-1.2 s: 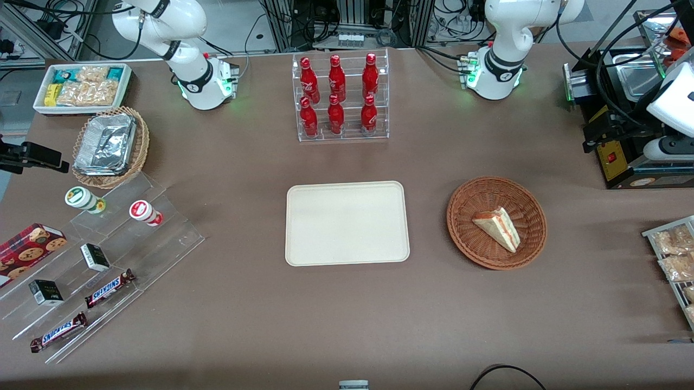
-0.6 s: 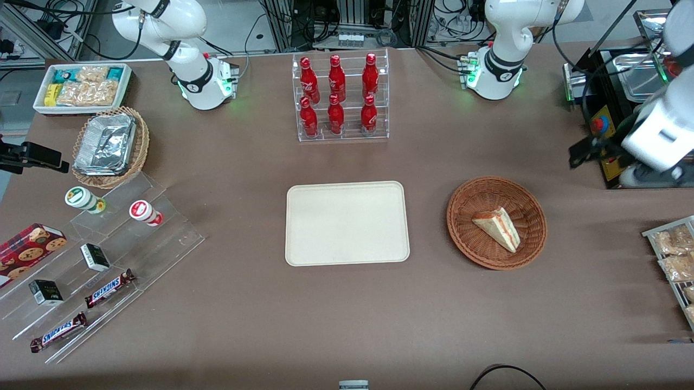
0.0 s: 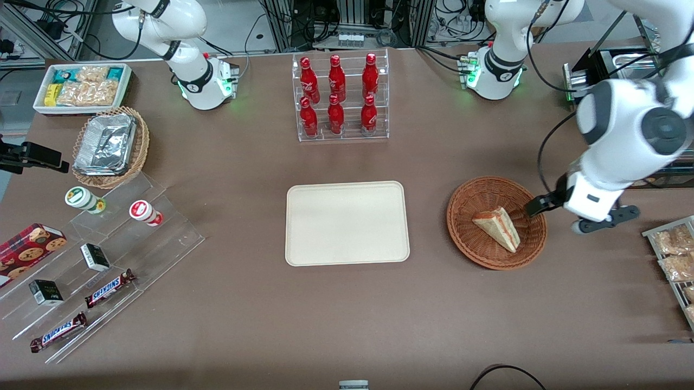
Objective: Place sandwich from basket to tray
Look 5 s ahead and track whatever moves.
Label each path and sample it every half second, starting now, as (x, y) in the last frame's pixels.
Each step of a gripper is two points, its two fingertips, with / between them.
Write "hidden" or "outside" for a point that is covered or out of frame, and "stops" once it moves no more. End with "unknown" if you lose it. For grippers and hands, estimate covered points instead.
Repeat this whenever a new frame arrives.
triangular sandwich: (498, 229) (498, 229) (498, 229) (499, 234) (480, 212) (419, 212) (358, 211) (350, 215) (345, 220) stops
gripper: (530, 214)/(562, 203) (497, 219)/(519, 202) (488, 227)/(508, 210) (494, 229)/(502, 222) (477, 200)/(482, 197) (396, 173)/(402, 172) (353, 190)/(358, 190) (342, 200)/(348, 199) (343, 202)/(349, 201) (340, 209)/(345, 209) (331, 209)/(352, 209)

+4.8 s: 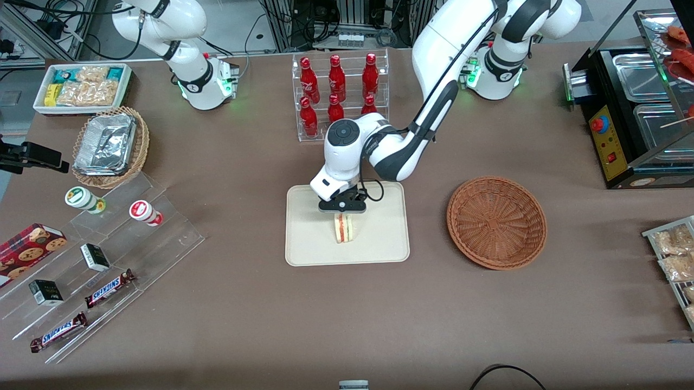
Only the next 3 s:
gripper: (336, 209)/(349, 209) (324, 209)/(355, 208) (371, 199)/(407, 190) (459, 183)/(500, 172) (549, 142)/(596, 137) (585, 124)/(634, 123) (591, 128)/(641, 128)

